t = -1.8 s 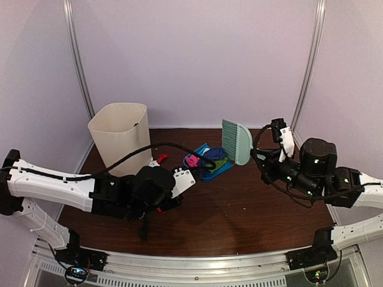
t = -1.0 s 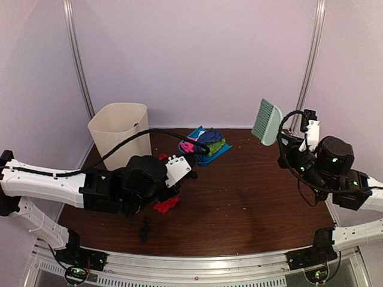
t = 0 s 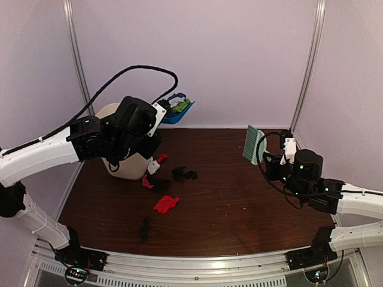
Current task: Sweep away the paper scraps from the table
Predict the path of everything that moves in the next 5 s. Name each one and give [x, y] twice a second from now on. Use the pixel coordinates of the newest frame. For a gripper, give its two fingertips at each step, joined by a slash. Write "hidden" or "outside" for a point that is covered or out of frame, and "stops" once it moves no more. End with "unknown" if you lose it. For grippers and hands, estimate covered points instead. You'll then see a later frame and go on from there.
blue dustpan: [175, 112] [142, 105] [135, 108] [129, 104] [122, 106] [115, 97] [110, 92] [107, 96] [107, 103] [111, 107] [115, 109]
mint green hand brush: [257, 146] [250, 151] [247, 154] [245, 155] [243, 154] [234, 150] [204, 150] [163, 158] [166, 171] [205, 177] [183, 185]
navy blue paper scrap: [176, 98] [141, 94] [132, 102] [123, 100] [116, 105] hidden hidden hidden hidden hidden hidden
green paper scrap: [181, 106] [148, 95] [138, 97] [130, 96] hidden hidden hidden hidden hidden hidden hidden
crumpled pink paper scrap: hidden [133, 106] [124, 113] [119, 111] [114, 114] hidden hidden hidden hidden hidden hidden
crumpled white paper scrap: [153, 166] [153, 166] [153, 166] [153, 166] [153, 166] [153, 166] [153, 166] hidden [156, 167] [193, 171] hidden
long pink paper scrap: [147, 181] [147, 181] [147, 181] [147, 181] [147, 181] [147, 181] [147, 181] [147, 181] [153, 182] [191, 190] [199, 197]
flat black paper scrap: [158, 184] [158, 184] [158, 184] [158, 184] [158, 184] [158, 184] [158, 184] [158, 184] [164, 188] [200, 198] [209, 201]
robot's left gripper: [151, 132]/[153, 133] [129, 123]/[131, 124] [124, 128]/[127, 128] [121, 126]/[123, 126] [118, 126]/[120, 125] [118, 117]/[119, 115] [109, 110]/[110, 108] [106, 118]/[107, 117] [104, 124]/[105, 124] [107, 129]/[108, 128] [112, 130]/[114, 130]
robot's right gripper: [265, 154]/[266, 154] [259, 159]/[259, 159] [256, 161]/[257, 161] [254, 163]/[255, 162] [253, 160]/[253, 159] [249, 156]/[250, 156] [208, 150]/[208, 150] [169, 156]/[170, 157] [175, 170]/[175, 170] [215, 177]/[215, 178] [204, 169]/[204, 169]

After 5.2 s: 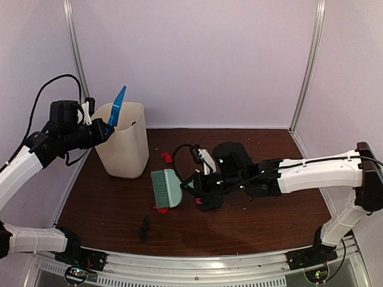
blue dustpan: [116, 109] [116, 109] [117, 109] [127, 114] [143, 116] [155, 113] [165, 108] [178, 137] [190, 176] [195, 200] [193, 209]
mint green hand brush: [171, 188] [173, 195] [175, 201] [207, 191] [222, 162] [220, 159] [214, 165] [222, 160] [235, 151] [236, 153] [225, 164]
cream waste bin: [121, 139] [121, 139] [121, 139] [121, 139] [120, 143] [119, 146] [116, 148] stops
large red paper scrap: [166, 204] [175, 200] [184, 196] [203, 186] [208, 181] [212, 180] [218, 181] [220, 181] [222, 182] [221, 183] [218, 184]
crumpled white paper scrap: hidden hidden hidden [206, 171] [206, 171] [212, 172] [218, 172] [220, 173] [220, 173] [217, 174] [213, 175]
long pink paper scrap: [200, 199] hidden hidden hidden [217, 190] [218, 190] [220, 190] [222, 191] [224, 193] stops
flat black paper scrap: [210, 202] [210, 202] [210, 202] [221, 199] [224, 198] [224, 198] [224, 199] [225, 200] [227, 202] stops
twisted black paper strip: [144, 230] [152, 220] [159, 211] [192, 197] [202, 194] [204, 192] [205, 192] [207, 191] [210, 190] [210, 191] [207, 195]
crumpled black paper scrap: hidden hidden hidden hidden [227, 177] [230, 177] [234, 178] [237, 177] [238, 177] [237, 177] [232, 179]
robot's left gripper: [112, 130]/[114, 130] [112, 130]/[113, 129] [112, 131]/[114, 130] [118, 135]/[119, 134] [133, 141]/[135, 141] [136, 140]/[138, 140] [140, 119]/[142, 119] [171, 156]/[173, 157] [170, 196]/[172, 197] [170, 221]/[171, 223] [171, 223]/[172, 225]
robot's right gripper: [182, 187]/[182, 187] [155, 224]/[156, 224] [184, 200]/[184, 200] [216, 190]/[217, 190] [231, 168]/[231, 168] [212, 143]/[212, 143] [215, 163]/[216, 163] [235, 168]/[236, 168] [249, 147]/[250, 147] [243, 159]/[243, 159] [233, 165]/[233, 165]

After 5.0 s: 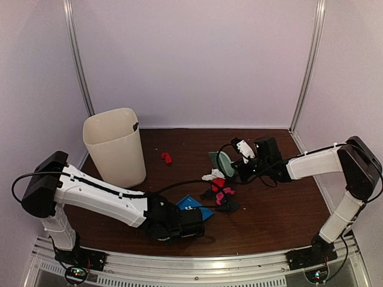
blue dustpan: [193, 209] [193, 207] [193, 207] [194, 207] [197, 208] [201, 209] [205, 210] [204, 211] [202, 211] [200, 209] [200, 199]
mint green hand brush: [224, 164] [212, 175] [206, 184] [211, 177] [223, 169] [231, 169] [238, 169] [223, 177] [210, 187] [208, 186] [208, 172]
large red paper scrap: [218, 184] [209, 195] [203, 203] [203, 204] [205, 206] [208, 208] [212, 211] [212, 212] [209, 211] [207, 208] [206, 198]
crumpled white paper scrap: [213, 175] [201, 188] [195, 199] [196, 198] [199, 199] [203, 200] [207, 202] [206, 203] [203, 203] [199, 201] [196, 191]
long pink paper scrap: [224, 195] [221, 204] [222, 214] [223, 214] [224, 216] [228, 217] [232, 219] stops
flat black paper scrap: [228, 204] [230, 209] [232, 213] [233, 213] [235, 214] [238, 216] [241, 218] stops
crumpled black paper scrap: [232, 179] [220, 190] [214, 200] [214, 200] [217, 201] [221, 202] [224, 203] [224, 204] [223, 205] [222, 205] [222, 202]
robot's left gripper: [171, 223]/[172, 225] [173, 221]/[174, 223] [176, 220]/[176, 222] [176, 220]/[177, 222] [178, 220]/[179, 223] [183, 223]/[183, 225] [184, 223]/[184, 225] [182, 224]/[183, 226] [180, 222]/[181, 225] [179, 218]/[180, 220] [177, 210]/[178, 212]
robot's right gripper: [233, 165]/[233, 165] [222, 174]/[223, 174] [216, 185]/[217, 185] [222, 177]/[223, 176] [250, 160]/[250, 160] [262, 171]/[263, 171] [247, 170]/[247, 169] [228, 180]/[228, 180] [219, 190]/[219, 190] [218, 191]/[218, 190] [217, 183]/[218, 183]

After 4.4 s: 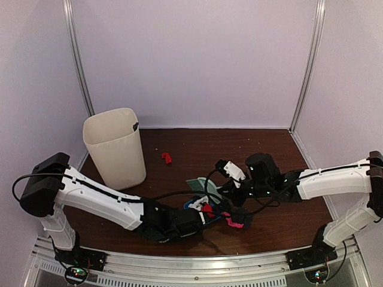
blue dustpan: [200, 211] [200, 201] [200, 191] [197, 180] [193, 165] [188, 151] [169, 136] [144, 121] [121, 106] stops
mint green hand brush: [208, 190] [208, 176] [208, 162] [216, 150] [236, 143] [257, 136] [259, 137] [254, 139] [250, 142] [249, 141] [246, 141]
large red paper scrap: [207, 210] [206, 201] [205, 191] [203, 180] [198, 164] [193, 149] [173, 131] [147, 113] [121, 95] hidden hidden
crumpled white paper scrap: [199, 203] [197, 194] [194, 184] [190, 172] [183, 157] [177, 141] [157, 130] [132, 119] [108, 109] hidden hidden
twisted black paper strip: hidden hidden hidden [206, 194] [203, 179] [201, 164] hidden hidden hidden hidden hidden
crumpled black paper scrap: [221, 206] [222, 203] [222, 200] stops
robot's left gripper: [179, 220]/[180, 223] [178, 211]/[179, 214] [176, 203]/[177, 205] [175, 198]/[176, 200] [175, 186]/[176, 189] [167, 171]/[169, 174] [144, 144]/[146, 146] [118, 129]/[120, 130] [110, 130]/[112, 130] [116, 130]/[118, 129] [118, 128]/[119, 127]
robot's right gripper: [218, 191]/[219, 191] [217, 187]/[218, 187] [217, 171]/[217, 171] [224, 150]/[224, 149] [258, 129]/[258, 129] [270, 140]/[270, 140] [266, 144]/[267, 144] [261, 146]/[262, 146] [258, 147]/[259, 147] stops

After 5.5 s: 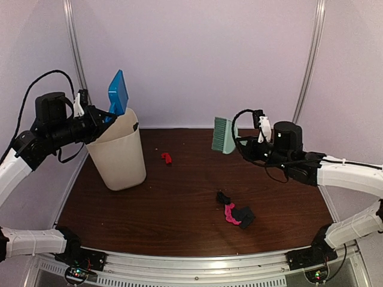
blue dustpan: [117, 96] [111, 92] [109, 96] [109, 100] [128, 100] [160, 101] [202, 146] [209, 197] [203, 210] [199, 218] [200, 215]
mint green hand brush: [228, 136] [180, 136] [177, 148] [195, 160] [222, 170] [249, 173] [270, 171] [254, 175] [241, 178] [229, 183] [220, 189]
small red paper scrap: [166, 158] [166, 158] hidden [200, 173] hidden [229, 187] [229, 187] [228, 187] [224, 189] [219, 193] [211, 202]
crumpled black paper scrap: [223, 198] [223, 198] [223, 198] [223, 198] [223, 198] [223, 198] [223, 198] [223, 198] [222, 198] [219, 201] [211, 210]
robot's left gripper: [115, 118]/[116, 117] [108, 118]/[110, 117] [104, 123]/[105, 122] [104, 126]/[106, 126] [115, 123]/[117, 123] [148, 123]/[150, 124] [178, 164]/[180, 166] [177, 209]/[179, 212] [170, 221]/[170, 223] [174, 220]/[174, 223] [173, 218]/[173, 220]
robot's right gripper: [238, 140]/[238, 140] [190, 135]/[190, 135] [181, 148]/[181, 149] [202, 158]/[203, 158] [230, 171]/[230, 171] [258, 170]/[259, 170] [279, 173]/[279, 173] [260, 175]/[260, 175] [248, 174]/[249, 174] [237, 186]/[238, 185] [230, 193]/[231, 193]

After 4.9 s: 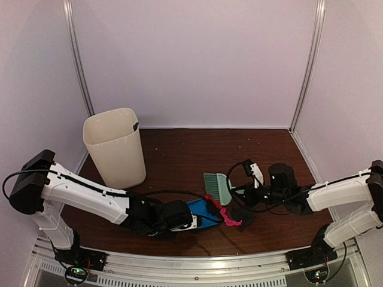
blue dustpan: [200, 215] [200, 215] [200, 219] [204, 226] [206, 230] [208, 230] [211, 230] [211, 230] [211, 230] [212, 230] [212, 224]
mint green hand brush: [221, 189] [218, 192] [244, 178] [256, 188] [257, 195] [246, 199] [235, 204] [255, 188] [259, 207] [236, 212] [232, 208]
small red paper scrap: [212, 201] [205, 208] [209, 209] [213, 216] [214, 220] [214, 222] [214, 224] [214, 224] [214, 224] [211, 223] [211, 218]
long pink paper scrap: [229, 218] [228, 220] [228, 220] [230, 223] [231, 226] [231, 229] [231, 232] [231, 233] [231, 233] [223, 234] [223, 228]
flat black paper scrap: [243, 217] [243, 217] [243, 217] [244, 217] [243, 218] [239, 222] [236, 225] [236, 224] [236, 224] [227, 229] [224, 223]
crumpled black paper scrap: [212, 208] [204, 216] [208, 218] [210, 224] [211, 227] [209, 228] [208, 228] [207, 227] [206, 227] [205, 227] [204, 221]
robot's left gripper: [173, 218]/[173, 221] [173, 218]/[173, 221] [175, 223]/[175, 225] [176, 231]/[176, 234] [180, 232]/[180, 234] [181, 232]/[181, 234] [183, 232]/[183, 234] [184, 233]/[184, 235] [184, 233]/[184, 235] [185, 233]/[185, 235] [185, 226]/[185, 229]
robot's right gripper: [232, 191]/[233, 191] [232, 193]/[232, 193] [256, 182]/[256, 182] [270, 190]/[271, 190] [274, 195]/[274, 195] [259, 206]/[260, 206] [242, 207]/[243, 207] [263, 190]/[264, 190] [267, 208]/[268, 208] [243, 213]/[244, 213] [240, 209]/[241, 208]

